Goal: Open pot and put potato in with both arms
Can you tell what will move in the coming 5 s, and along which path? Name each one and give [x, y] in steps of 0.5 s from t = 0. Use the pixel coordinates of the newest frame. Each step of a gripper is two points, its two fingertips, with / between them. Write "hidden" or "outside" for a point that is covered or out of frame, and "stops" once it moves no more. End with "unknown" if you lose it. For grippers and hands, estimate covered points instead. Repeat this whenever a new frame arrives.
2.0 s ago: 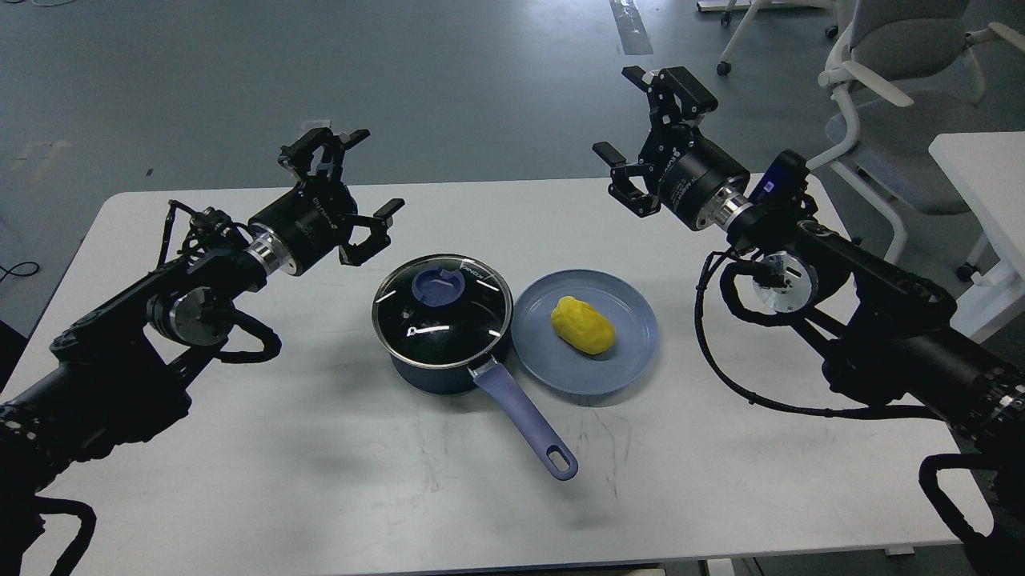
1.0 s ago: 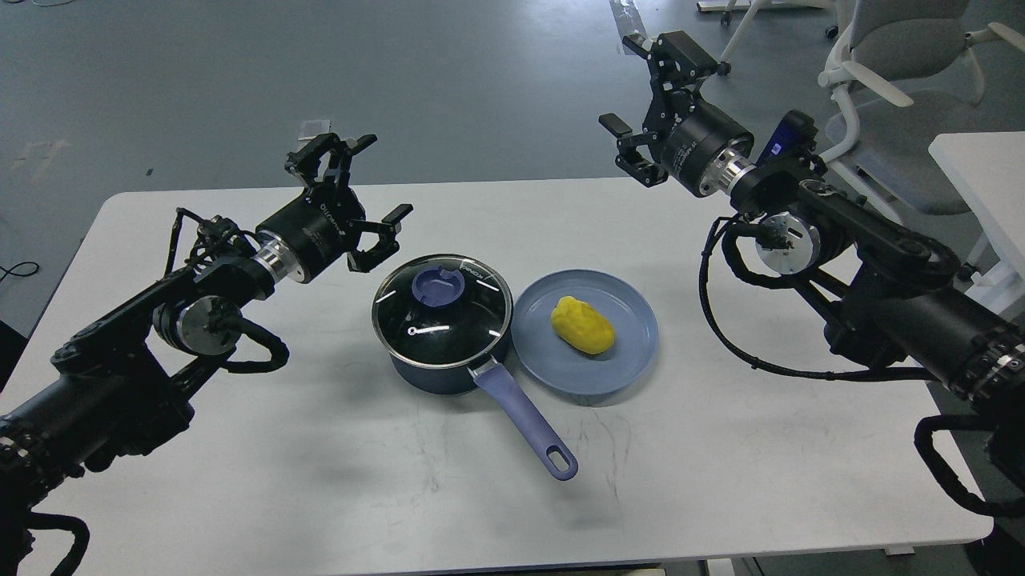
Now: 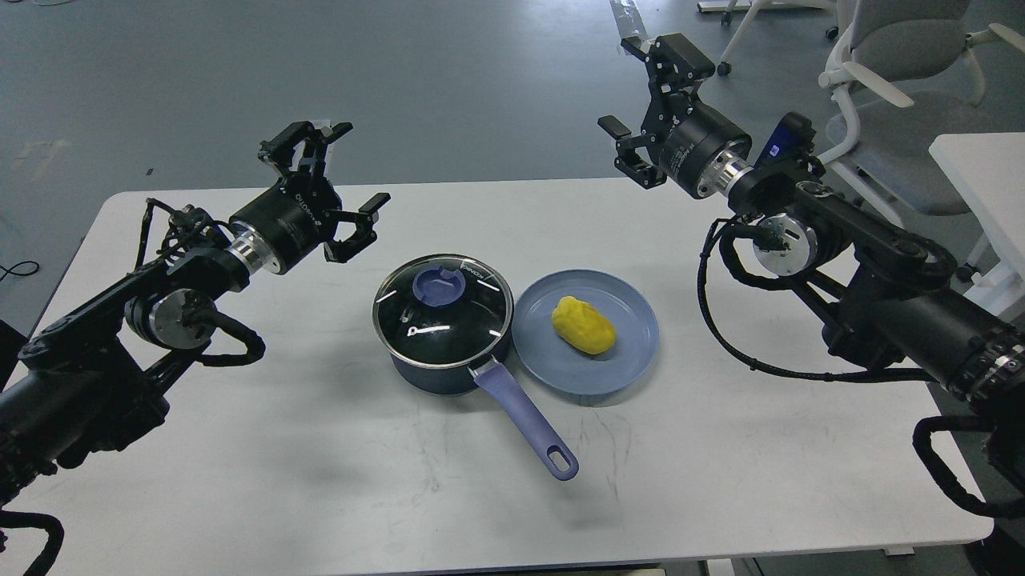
glass lid with blue knob: [442, 309] [442, 309] [442, 309] [442, 309] [442, 309] [442, 309] [443, 309] [445, 310] [450, 308] [455, 305] [473, 298]
robot's left gripper: [357, 117]/[394, 181] [342, 83]/[376, 148] [403, 76]/[378, 98] [422, 135]/[374, 99] [460, 257]/[422, 196] [476, 289]/[438, 235] [477, 304]/[438, 254] [478, 300]/[445, 259] [475, 304]/[459, 283] [480, 296]/[465, 274] [497, 291]/[482, 269]
robot's right gripper: [645, 45]/[620, 118] [648, 45]/[622, 117] [670, 48]/[643, 119] [683, 49]/[652, 120] [712, 66]/[677, 133] [717, 73]/[682, 139] [728, 75]/[691, 140] [738, 76]/[702, 141] [744, 82]/[708, 147] stops

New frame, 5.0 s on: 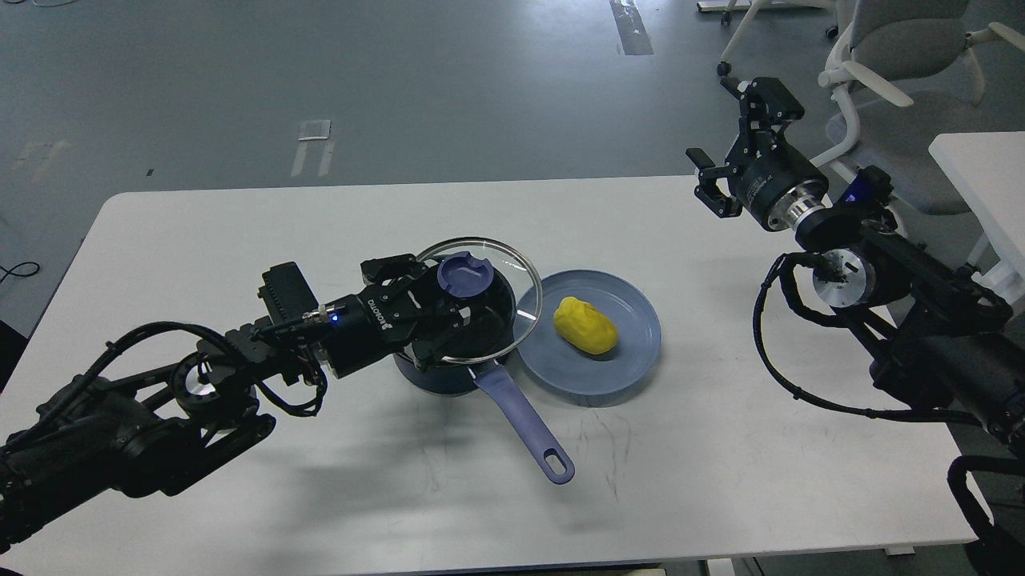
glass lid with blue knob: [472, 299] [403, 268] [299, 237] [241, 303] [244, 328] [270, 350] stops
robot's left gripper: [497, 292]/[481, 269] [491, 253]/[475, 230] [339, 211]/[319, 192] [260, 279]/[238, 268] [274, 299]/[252, 290] [291, 324]/[265, 314] [300, 337]/[252, 318] [292, 285]/[244, 273] [248, 59]/[236, 104] [325, 71]/[358, 146] [315, 95]/[361, 164]
robot's right gripper: [744, 86]/[708, 150] [740, 90]/[704, 154] [742, 85]/[706, 150] [734, 89]/[700, 153] [736, 90]/[701, 154] [739, 87]/[705, 152] [740, 89]/[705, 154] [740, 93]/[706, 157] [739, 91]/[704, 155] [728, 88]/[694, 153] [707, 63]/[669, 133]

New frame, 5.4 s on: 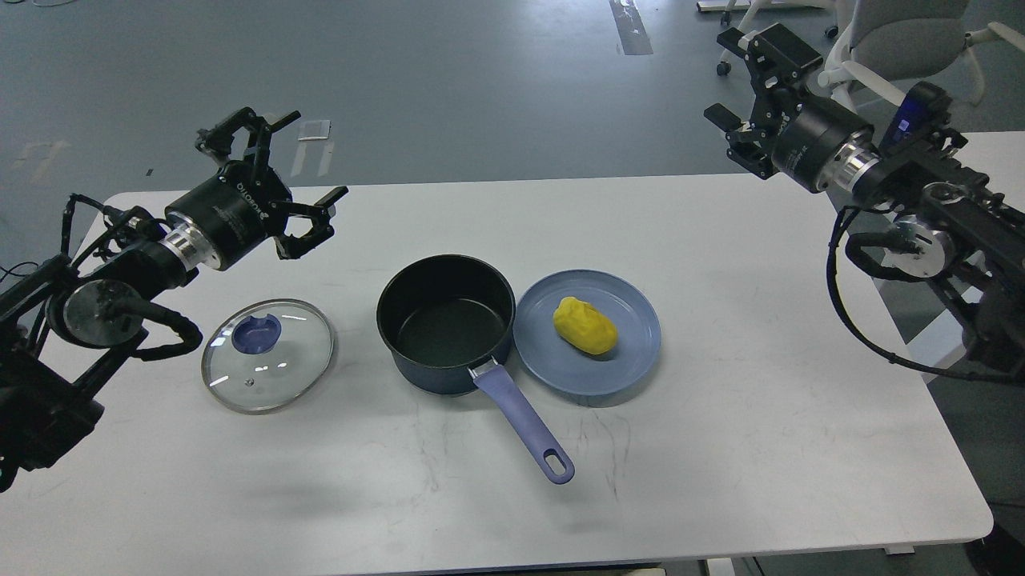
yellow potato: [585, 325] [585, 325] [585, 325] [585, 325] [585, 325] [585, 325] [582, 321] [569, 273] [545, 193] [500, 243] [455, 293]
robot's left gripper: [305, 105]/[351, 173] [308, 109]/[351, 177] [305, 117]/[346, 184] [302, 120]/[343, 187] [286, 116]/[328, 184] [278, 113]/[321, 181] [276, 111]/[320, 179] [276, 115]/[319, 182] [276, 115]/[319, 182] [275, 114]/[318, 182] [268, 111]/[313, 179]
robot's right gripper: [742, 41]/[726, 110] [679, 196]/[716, 199] [640, 279]/[677, 255] [623, 320]/[657, 292] [596, 330]/[629, 300] [586, 333]/[604, 315] [589, 338]/[601, 326] [576, 291]/[588, 279] [549, 183]/[562, 168] [462, 237]/[475, 221] [439, 294]/[476, 251]

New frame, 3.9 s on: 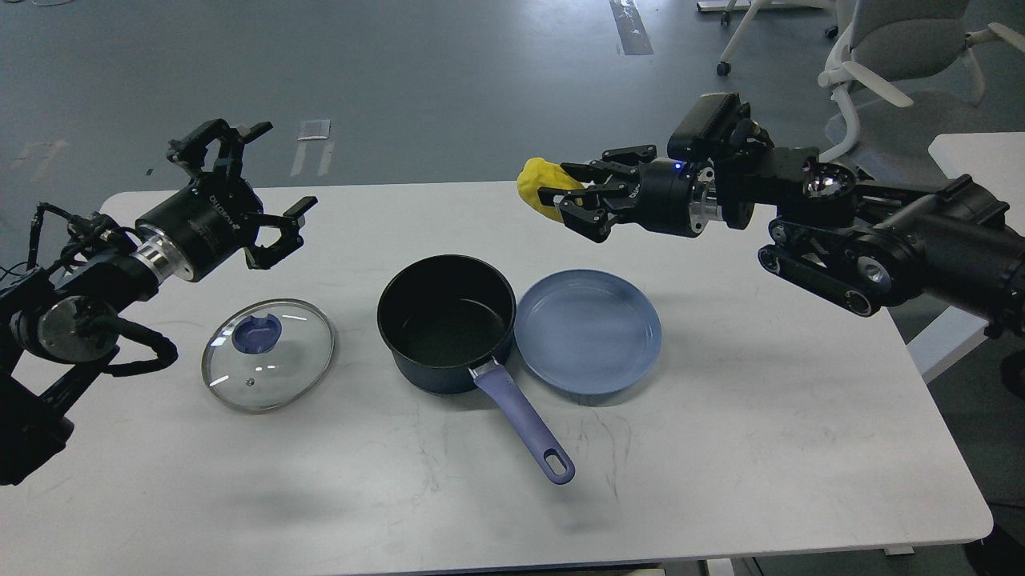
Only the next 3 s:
yellow potato: [549, 187] [504, 237] [459, 287] [431, 334] [439, 344] stops
robot's left gripper: [276, 115]/[320, 182] [275, 114]/[318, 182] [270, 112]/[314, 180] [268, 110]/[313, 178] [283, 99]/[331, 166] [293, 108]/[341, 173] [290, 109]/[339, 174]
robot's right gripper: [556, 191]/[569, 176] [468, 229]/[480, 213] [440, 295]/[477, 251] [431, 252]/[474, 224] outside/[572, 65] [606, 73]/[581, 143] [598, 85]/[570, 156]

